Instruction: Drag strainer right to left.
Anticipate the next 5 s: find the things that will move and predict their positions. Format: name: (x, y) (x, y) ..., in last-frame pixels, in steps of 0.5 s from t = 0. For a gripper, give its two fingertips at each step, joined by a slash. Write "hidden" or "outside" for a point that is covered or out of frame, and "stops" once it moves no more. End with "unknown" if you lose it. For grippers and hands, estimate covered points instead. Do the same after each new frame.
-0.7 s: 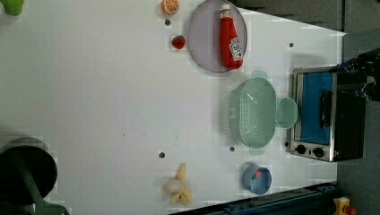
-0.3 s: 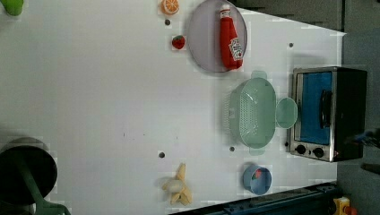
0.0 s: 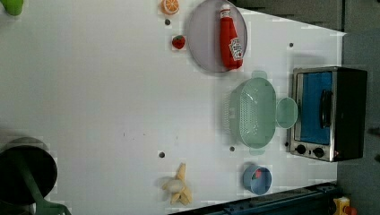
green oval strainer: (253, 113) (253, 113) (253, 113) (252, 113) (250, 111) (241, 111) (227, 112) (212, 114) (199, 112) (182, 112) (168, 112)
black robot gripper: (368, 131)/(375, 158) (290, 124)/(300, 148) (254, 106)/(261, 130) (240, 98)/(242, 122) (236, 100)/(235, 126) (227, 100)/(228, 126) (212, 102)/(214, 128) (197, 104)/(201, 130) (183, 102)/(187, 129) (164, 99)/(167, 127) (146, 98)/(149, 128)

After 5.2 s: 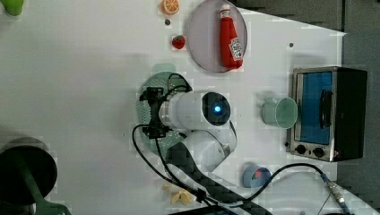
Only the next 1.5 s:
green oval strainer: (164, 111) (158, 111) (153, 111) (147, 112)
black robot gripper: (141, 98)/(143, 128) (141, 102)/(146, 132) (141, 105)/(148, 136) (142, 109)/(151, 139)

